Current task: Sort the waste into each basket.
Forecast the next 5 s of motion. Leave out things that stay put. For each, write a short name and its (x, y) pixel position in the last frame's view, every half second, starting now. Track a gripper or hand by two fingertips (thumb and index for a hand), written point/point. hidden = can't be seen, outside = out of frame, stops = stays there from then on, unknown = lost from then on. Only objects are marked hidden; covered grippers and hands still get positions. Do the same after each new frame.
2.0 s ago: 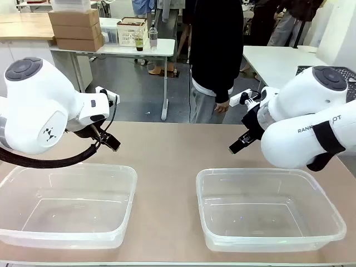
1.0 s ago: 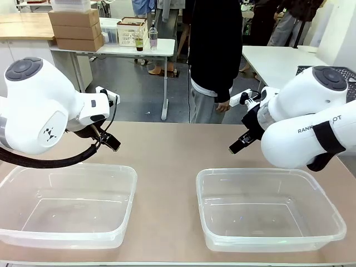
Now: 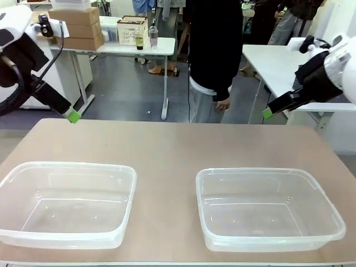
dark gray perforated basket: (327, 87) (326, 88) (312, 110) (297, 132) (294, 138) stops
crushed red can: hidden (325, 77) (314, 98) (304, 120) (301, 126) (301, 126) (290, 126) (291, 132) (288, 138) (291, 139) (294, 139)
dented red can: hidden hidden hidden (296, 139) (296, 140) (295, 140) (293, 141) (295, 131) (296, 130) hidden hidden
clear plastic cup: hidden hidden hidden (281, 128) (281, 130) (281, 130) (276, 133) (276, 133) (275, 135) (276, 137) hidden
clear plastic bottle: hidden hidden hidden (303, 137) (302, 138) (302, 139) (301, 139) (304, 140) (312, 137) (316, 141) (313, 139)
hand on the left: outside (180, 107)/(176, 111) (178, 107)/(175, 110) (177, 106)/(174, 110) (188, 113)/(186, 118) outside outside (275, 116)/(269, 121) (295, 117)/(293, 133) outside (298, 139)/(289, 146)
hand on the right: (216, 107)/(220, 111) (304, 71)/(298, 77) (304, 89)/(305, 92) (304, 106)/(312, 107) (303, 102)/(315, 110) outside (289, 111)/(296, 126) (286, 110)/(304, 126) (291, 115)/(301, 123) outside outside
robot's left gripper: (76, 119)/(61, 107) (33, 86)/(44, 95) (28, 83)/(43, 97) (24, 84)/(38, 96) (5, 114)/(13, 115) outside outside (23, 138)/(9, 132) (24, 145)/(11, 138) (5, 175)/outside (8, 174)/outside
robot's right gripper: (286, 110)/(265, 114) (310, 108)/(308, 89) (309, 113)/(311, 89) (314, 112)/(315, 89) (266, 100)/(260, 77) (169, 144)/(144, 140) (167, 149)/(139, 146) (147, 191)/(106, 200) (145, 191)/(103, 200) (151, 201)/(114, 204) (149, 200)/(113, 203)

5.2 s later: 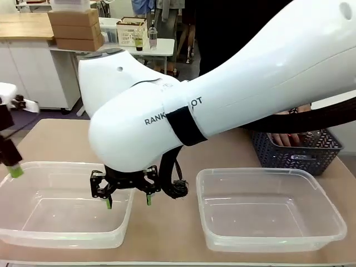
clear plastic bin: (65, 204) (62, 203) (58, 202) (53, 201) (52, 201) (54, 202) (59, 202) (63, 196) (79, 164) (88, 153) (110, 145)
crushed red can: (295, 139) hidden hidden hidden hidden (289, 141) (292, 142) (301, 141) (304, 139) (300, 136) (300, 124)
black can: hidden hidden hidden hidden hidden hidden hidden (268, 137) (267, 135) (265, 132) (264, 130)
clear plastic cup: hidden hidden hidden hidden (293, 139) (281, 139) (278, 139) (281, 138) (284, 136) stops
clear plastic bottle: (311, 137) hidden hidden hidden (312, 142) (307, 141) stops
hand on the left: (298, 139)/(289, 146) (291, 142)/(289, 148) outside outside outside outside outside outside (280, 108)/(285, 115) (281, 110)/(282, 118) (280, 115)/(278, 125)
robot's left gripper: (15, 176)/outside (27, 192)/(7, 183) (22, 190)/outside (17, 165)/outside outside (15, 191)/(3, 188) (12, 187)/(9, 187) (14, 180)/(11, 179) (28, 153)/(26, 152) (36, 123)/(33, 123) (58, 119)/(56, 119)
robot's right gripper: (147, 203)/(111, 205) (143, 206)/(109, 203) (142, 207)/(108, 205) (143, 208)/(109, 206) (142, 208)/(108, 205) (136, 209)/(114, 208) (134, 209)/(117, 207) (131, 206)/(129, 206) (158, 179)/(156, 179) (162, 165)/(159, 165) (187, 160)/(185, 160)

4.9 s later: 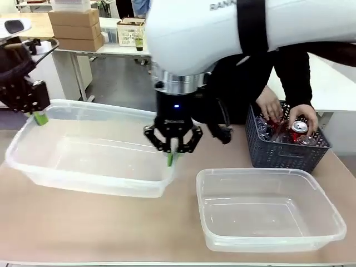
clear plastic bin: (93, 149) (154, 136) (172, 137) (173, 142) stops
crushed red can: (296, 135) (298, 110) (285, 117) (279, 113) hidden (199, 81) (175, 122) (173, 135) (173, 136) (173, 139) (173, 139)
dented red can: (276, 126) (279, 126) hidden (270, 131) (269, 131) (270, 129) (275, 122) hidden (180, 96) (173, 138) (171, 145)
black can: (264, 130) (265, 131) (265, 133) (265, 133) (265, 133) (266, 133) (267, 133) (267, 133) (270, 128) (268, 103) (207, 78)
clear plastic cup: (283, 137) (291, 135) (289, 135) (287, 135) stops
hand on the left: (281, 112)/(279, 121) (278, 120)/(277, 131) (278, 119)/(275, 128) (273, 116)/(269, 123) outside (203, 72)/(197, 91) (195, 92)/(189, 109) (226, 65)/(223, 79) (188, 74)/(179, 91) (201, 76)/(201, 84) (203, 68)/(207, 81)
hand on the right: (290, 127)/(309, 134) (293, 100)/(307, 111) (284, 108)/(290, 119) (279, 108)/(287, 112) outside (271, 119)/(278, 129) (274, 117)/(281, 123) outside (271, 112)/(277, 127) (284, 97)/(294, 104) outside
robot's left gripper: (47, 123)/(44, 123) (107, 111)/(104, 112) (116, 122)/(114, 122) (117, 127)/(114, 128) stops
robot's right gripper: (175, 164)/(173, 164) (223, 149)/(221, 149) (229, 143)/(227, 142) (234, 143)/(232, 143) (237, 143)/(235, 143) stops

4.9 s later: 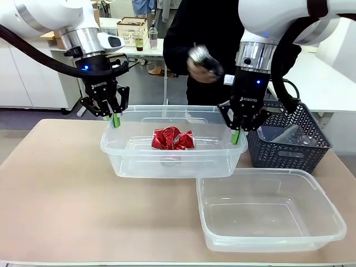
clear plastic bin: (174, 141) (174, 141) (174, 141) (174, 140) (175, 138) (175, 117) stops
crushed red can: (173, 139) (172, 139) (172, 138) (172, 136) (173, 134) (173, 115) stops
dented red can: (171, 144) (170, 146) (170, 151) (170, 151) (170, 149) (171, 128) stops
black can: (205, 61) (212, 144) (215, 149) (216, 151) (216, 149) (209, 127) stops
hand on the left: (204, 65)/(212, 78) (201, 77)/(187, 93) (165, 96)/(166, 104) (142, 97)/(149, 107) (133, 86)/(137, 107) (140, 83)/(139, 112) (141, 84)/(139, 111) (140, 84)/(139, 111) (140, 84)/(140, 110) (139, 86)/(140, 111) (139, 87)/(140, 112)
hand on the right: outside (267, 88)/(268, 95) (228, 82)/(228, 88) (216, 75)/(213, 91) (218, 83)/(214, 103) (216, 85)/(209, 110) (217, 85)/(207, 110) (218, 85)/(207, 109) (218, 86)/(206, 109) (218, 87)/(207, 110) (217, 89)/(207, 110)
robot's left gripper: (118, 126)/(115, 127) (118, 126)/(115, 127) (118, 126)/(115, 127) (118, 126)/(115, 127) (120, 123)/(117, 124) (132, 105)/(129, 106) (131, 104)/(129, 104) (131, 103)/(129, 104) (139, 93)/(119, 99) (135, 71)/(114, 79) (137, 79)/(114, 88)
robot's right gripper: (237, 143)/(235, 143) (237, 143)/(235, 143) (237, 143)/(235, 143) (237, 143)/(235, 143) (236, 141)/(234, 141) (227, 121)/(225, 121) (227, 119)/(225, 119) (227, 119)/(226, 119) (229, 109)/(220, 107) (244, 97)/(224, 87) (247, 95)/(224, 83)

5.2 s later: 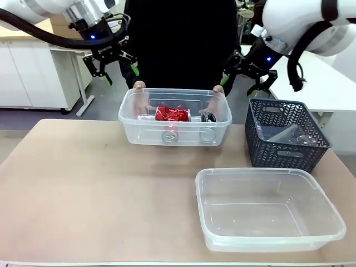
clear plastic bin: (175, 117) (176, 118) (179, 111) (161, 98) (99, 107) (49, 124) (48, 129) (47, 132) stops
clear plastic bin: (268, 210) (268, 210) (268, 210) (268, 210) (268, 210) (268, 210) (268, 210) (268, 210) (268, 210) (265, 208) (258, 205)
crushed red can: (173, 114) (174, 115) (176, 109) (162, 93) (112, 104) (71, 125) (70, 129) (69, 131) (69, 131) (69, 131) hidden
dented red can: (171, 127) (171, 128) (175, 122) (160, 105) (96, 114) (43, 134) (42, 138) stops
black can: (208, 127) (209, 128) (209, 121) hidden hidden (39, 148) (38, 154) (38, 157) stops
hand on the left: (139, 87)/(140, 112) (140, 88)/(140, 112) (142, 84)/(144, 107) outside outside (76, 89)/(73, 108) outside outside outside (262, 87)/(260, 96) (271, 101)/(269, 111)
hand on the right: (217, 90)/(207, 111) (218, 90)/(208, 112) (217, 85)/(208, 106) (200, 78)/(193, 104) outside outside outside (225, 118)/(226, 123) (250, 119)/(258, 124) (279, 122)/(302, 124) (284, 120)/(304, 121)
robot's left gripper: (137, 75)/(114, 84) (138, 74)/(114, 83) (144, 78)/(112, 83) (167, 102)/(134, 106) (193, 120)/(155, 125) (238, 199)/(197, 203) (225, 190)/(187, 194) (213, 203)/(180, 206) (212, 207)/(192, 209) (209, 208)/(192, 209) (203, 207)/(201, 207)
robot's right gripper: (247, 96)/(223, 84) (246, 95)/(223, 83) (293, 100)/(269, 89) (333, 124)/(307, 122) (328, 155)/(303, 153) (325, 182)/(300, 181) (332, 187)/(304, 188) (332, 184)/(304, 189) (316, 197)/(304, 199) (316, 197)/(312, 197) (322, 195)/(319, 196)

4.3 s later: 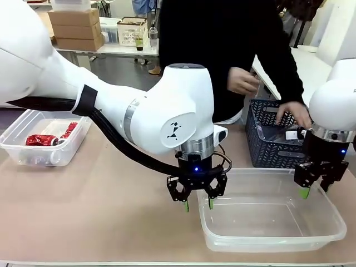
clear plastic bin: (268, 210) (261, 206) (254, 203) (242, 194) (222, 177) (202, 160) (194, 154) stops
clear plastic cup: (285, 136) (284, 136) (282, 136) (281, 136) (278, 137) (276, 137) hidden hidden hidden (229, 89) (189, 107)
hand on the left: (259, 81)/(256, 91) (268, 96)/(265, 105) (277, 110)/(274, 119) (281, 120)/(280, 129) (277, 123)/(279, 132) (274, 126)/(279, 134) (265, 120)/(270, 127) (251, 108)/(255, 115) (238, 96)/(240, 102) (235, 77)/(231, 98) (197, 109)/(187, 106)
hand on the right: (278, 122)/(301, 126) (282, 120)/(303, 122) (287, 119)/(306, 119) (288, 117)/(305, 119) (285, 117)/(299, 123) (281, 117)/(293, 127) (277, 123)/(290, 133) (271, 131)/(289, 140) (266, 140)/(288, 147) (236, 76)/(239, 92) (263, 137)/(269, 133)
robot's left gripper: (205, 209)/(197, 210) (204, 208)/(198, 209) (198, 202)/(195, 203) (154, 178)/(152, 178) (131, 151)/(129, 152) stops
robot's right gripper: (322, 194)/(303, 196) (322, 196)/(316, 196) (324, 197)/(321, 198) (294, 176)/(291, 176) (252, 144)/(249, 144) (249, 143)/(246, 142) stops

